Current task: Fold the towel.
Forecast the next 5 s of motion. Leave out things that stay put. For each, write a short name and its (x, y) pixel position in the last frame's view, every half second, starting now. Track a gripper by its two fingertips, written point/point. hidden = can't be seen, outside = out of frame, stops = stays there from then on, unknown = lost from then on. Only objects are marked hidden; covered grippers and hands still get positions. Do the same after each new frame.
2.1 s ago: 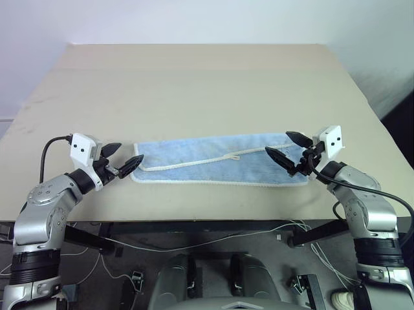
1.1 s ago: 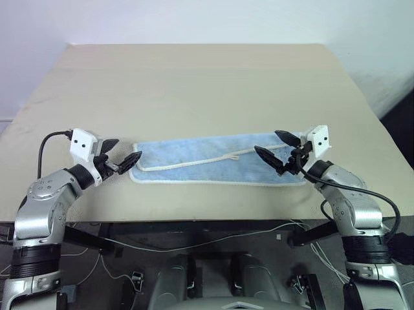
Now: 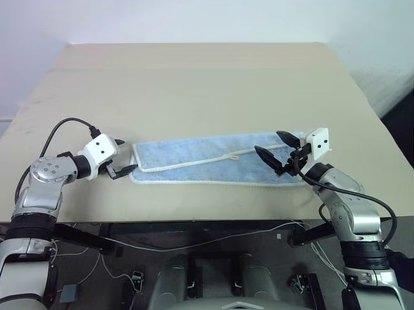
light blue towel: (220, 160) (220, 160) (220, 160) (220, 160) (220, 160) (220, 160) (220, 159) (214, 115) (208, 102) (205, 128) (202, 154)
left gripper: (125, 142)/(138, 165) (138, 146)/(145, 172) (153, 146)/(157, 169) (149, 144)/(152, 155) (147, 143)/(150, 147) (150, 145)/(153, 149) (150, 145)/(154, 149) (128, 90)/(132, 94) (115, 77)/(119, 80) (116, 112)/(120, 115) (116, 147)/(120, 150)
right gripper: (276, 132)/(255, 146) (278, 131)/(256, 145) (278, 131)/(256, 145) (286, 127)/(266, 146) (293, 125)/(277, 148) (293, 129)/(286, 149) (292, 136)/(290, 141) (304, 77)/(302, 82) (307, 62)/(306, 67) (298, 98)/(298, 102) (289, 133)/(290, 138)

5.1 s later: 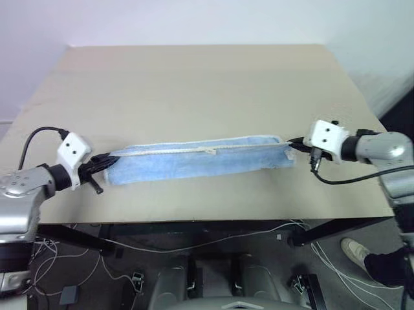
light blue towel: (201, 159) (202, 158) (202, 157) (202, 157) (202, 157) (202, 157) (202, 156) (209, 155) (213, 154) (201, 155) (198, 155)
left gripper: (116, 154)/(120, 157) (116, 145)/(127, 154) (113, 137)/(134, 154) (92, 124)/(119, 136) (132, 130)/(152, 148) (152, 140)/(169, 162) (160, 145)/(175, 168) (162, 147)/(177, 170) (164, 148)/(178, 170) (165, 148)/(180, 170) (166, 152)/(182, 174)
right gripper: (287, 140)/(289, 145) (287, 123)/(281, 138) (290, 104)/(276, 132) (296, 128)/(275, 138) (277, 151)/(274, 158) (273, 146)/(277, 164) (277, 147)/(280, 161) (288, 148)/(290, 155) (280, 136)/(281, 141) (239, 154)/(237, 157) (230, 154)/(221, 166)

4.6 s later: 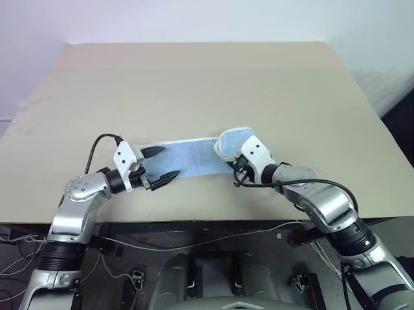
light blue towel: (198, 155) (199, 155) (200, 155) (200, 156) (201, 156) (203, 156) (202, 154) (187, 150) (194, 147) (205, 150) (207, 153)
left gripper: (166, 148)/(180, 170) (166, 153)/(182, 175) (159, 150)/(179, 161) (144, 171)/(165, 167) (142, 168)/(149, 163) (146, 165)/(147, 161) (143, 160)/(145, 156) (132, 140)/(134, 137) (181, 138)/(184, 139) (221, 147)/(227, 152) (209, 141)/(221, 151)
right gripper: (230, 160)/(227, 162) (230, 153)/(219, 167) (248, 131)/(243, 137) (231, 147)/(230, 149) (228, 128)/(226, 130) (228, 125)/(227, 127) (230, 131)/(228, 133) (232, 132)/(230, 135) (236, 132)/(235, 134) (242, 131)/(240, 133) (243, 127)/(241, 130)

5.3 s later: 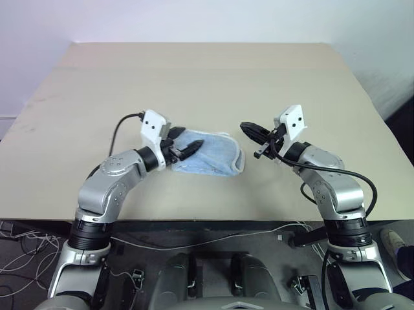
light blue towel: (208, 153) (208, 154) (208, 155) (207, 155) (204, 155) (197, 154) (200, 150) (235, 139) (334, 130) stops
left gripper: (186, 128)/(204, 140) (200, 150)/(203, 153) (188, 145)/(192, 148) (149, 136)/(154, 138) (152, 144)/(156, 147) (157, 146)/(160, 149) (157, 147)/(161, 151) (161, 148)/(165, 152) (180, 150)/(184, 154) (180, 151)/(184, 154) (177, 150)/(181, 153)
right gripper: (242, 123)/(240, 125) (213, 151)/(211, 153) (220, 149)/(216, 152) (238, 143)/(229, 149) (220, 152)/(227, 160) (199, 154)/(207, 161) (209, 150)/(212, 154) (245, 137)/(247, 141) (340, 137)/(340, 141) (342, 134)/(341, 143) (350, 123)/(339, 138)

